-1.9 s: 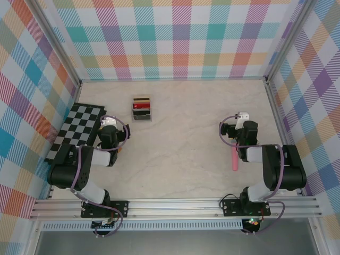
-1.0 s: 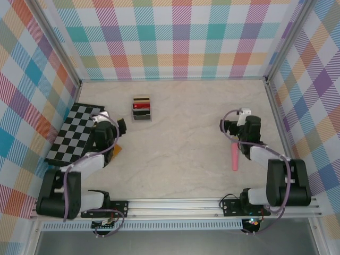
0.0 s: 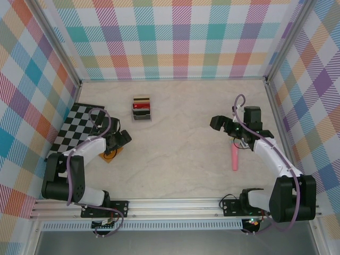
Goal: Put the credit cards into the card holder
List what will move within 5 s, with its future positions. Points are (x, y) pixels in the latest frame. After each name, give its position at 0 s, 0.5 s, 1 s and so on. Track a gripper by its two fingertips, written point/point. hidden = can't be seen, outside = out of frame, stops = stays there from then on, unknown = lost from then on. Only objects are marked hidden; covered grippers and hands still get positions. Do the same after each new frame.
orange card holder wallet: (110, 151) (145, 151) (179, 156) (179, 156) (179, 159) (183, 163) (188, 164) (190, 164) stops
robot's left gripper: (112, 148)/(126, 139) (154, 150)/(166, 148) (176, 150)/(189, 151) (151, 155)/(165, 150) (159, 159)/(170, 155) (167, 161)/(175, 157) (178, 156)/(185, 152) (178, 154)/(187, 149) (177, 159)/(184, 155) (182, 160)/(187, 158) (185, 157)/(186, 156)
robot's right gripper: (211, 122)/(224, 127) (213, 125)/(226, 131) (213, 130)/(220, 134) (183, 144)/(187, 145) (184, 154)/(188, 155) (188, 160)/(193, 162) (193, 161)/(197, 162) (196, 163)/(200, 165) stops

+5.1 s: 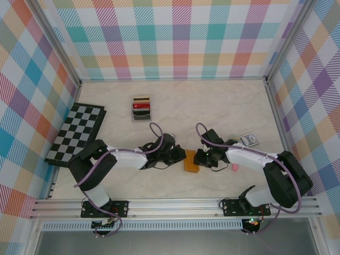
robot's left gripper: (185, 156)/(186, 156) (186, 156)/(186, 156) (184, 157)/(185, 157) (183, 159)/(183, 158) (182, 159)/(182, 159) (181, 159)/(181, 159) (181, 159)/(182, 159) (175, 160)/(180, 158) (143, 129)/(157, 122) (124, 106)/(136, 94) (130, 106)/(138, 93)
robot's right gripper: (195, 163)/(199, 163) (191, 158)/(198, 159) (192, 159)/(195, 159) (200, 157)/(201, 157) (203, 164)/(207, 164) (203, 167)/(209, 167) (202, 166)/(208, 165) (202, 163)/(209, 162) (198, 144)/(211, 146) (189, 137)/(204, 139) (191, 138)/(207, 140)

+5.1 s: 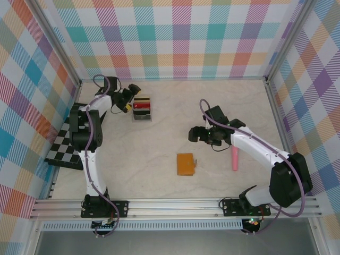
clear plastic box of cards: (142, 109) (162, 115) (183, 128) (192, 133) stops
gold credit card with black stripe: (142, 101) (164, 108) (188, 122) (198, 128) (198, 128) (198, 128) (198, 128) (199, 129) stops
robot's left gripper: (132, 105)/(140, 92) (152, 108)/(161, 96) (180, 119)/(191, 110) (193, 122)/(205, 115) (173, 121)/(184, 116) (177, 132)/(184, 128) (180, 137)/(184, 134) (182, 134)/(185, 133) stops
robot's right gripper: (192, 137)/(207, 140) (194, 136)/(209, 139) (200, 141)/(210, 145) (210, 138)/(220, 144) (210, 126)/(221, 130) (205, 123)/(216, 125) (204, 123)/(215, 125) (200, 126)/(211, 126) (201, 130)/(211, 129) (202, 129)/(211, 127) (203, 127)/(210, 126)

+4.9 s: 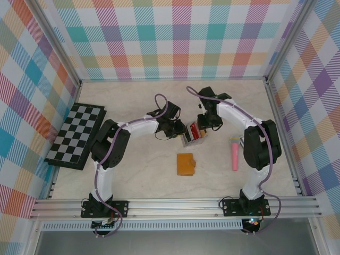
gold credit card with black stripe: (201, 129) (202, 129) (202, 128) (202, 126) (200, 119) (200, 115) (202, 116) (202, 119) (194, 145) (193, 161) (197, 162)
robot's left gripper: (182, 134)/(185, 133) (182, 134)/(185, 133) (182, 134)/(185, 133) (182, 134)/(185, 133) (181, 126)/(190, 121) (197, 116)/(199, 113) (199, 113)/(199, 113) (200, 117)/(200, 116) (178, 130)/(185, 126) (170, 150)/(179, 147) (174, 157)/(181, 155)
robot's right gripper: (203, 127)/(210, 126) (203, 126)/(208, 125) (204, 124)/(206, 124) (202, 121)/(202, 121) (208, 119)/(208, 119) (203, 114)/(203, 114) (205, 114)/(207, 116) (207, 116)/(207, 116) (200, 138)/(200, 138) (195, 157)/(195, 157) (199, 159)/(199, 159)

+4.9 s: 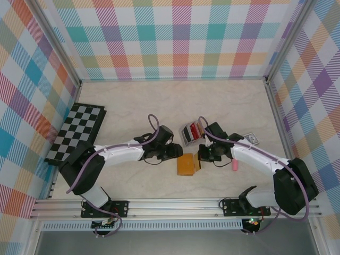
gold credit card with black stripe: (197, 162) (195, 162) (193, 159) (192, 155) (192, 155) (194, 155) (202, 161) (202, 157) (198, 152) (196, 155) (196, 155)
robot's left gripper: (174, 156)/(181, 154) (177, 160)/(185, 159) (179, 160)/(191, 157) (181, 160)/(192, 157) (185, 158)/(189, 157) (185, 156)/(185, 156) (174, 155)/(174, 155) (165, 161)/(165, 161) (167, 160)/(167, 160) (169, 159)/(169, 159) (169, 159)/(169, 159)
robot's right gripper: (199, 158)/(199, 158) (198, 158)/(198, 158) (197, 154)/(197, 154) (195, 151)/(195, 151) (194, 149)/(194, 149) (196, 152)/(196, 152) (204, 158)/(204, 158) (205, 154)/(205, 154) (202, 149)/(202, 149) (199, 151)/(199, 151) (200, 152)/(200, 152)

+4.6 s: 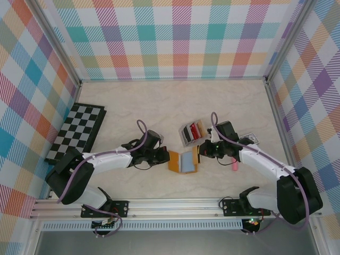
orange card holder wallet: (183, 162) (183, 162) (184, 162) (184, 162) (183, 162) (185, 162) (187, 162) (190, 162) (192, 161) (192, 162) (188, 163)
gold credit card with black stripe: (196, 155) (197, 155) (197, 155) (198, 156) (195, 155) (192, 157) (187, 159) (188, 159) (188, 159) (186, 158) (183, 159)
robot's left gripper: (169, 159)/(169, 159) (169, 159)/(169, 159) (169, 159)/(169, 159) (169, 159)/(169, 159) (170, 160)/(170, 160) (171, 159)/(171, 159) (170, 160)/(174, 159) (167, 159)/(176, 156) (168, 157)/(178, 154) (170, 159)/(177, 157) (169, 158)/(175, 156)
robot's right gripper: (199, 152)/(199, 152) (200, 152)/(200, 152) (200, 151)/(200, 151) (200, 152)/(200, 152) (197, 152)/(197, 152) (192, 153)/(192, 153) (190, 156)/(190, 156) (190, 156)/(190, 156) (190, 156)/(190, 156) (189, 152)/(189, 152) (186, 155)/(186, 155)

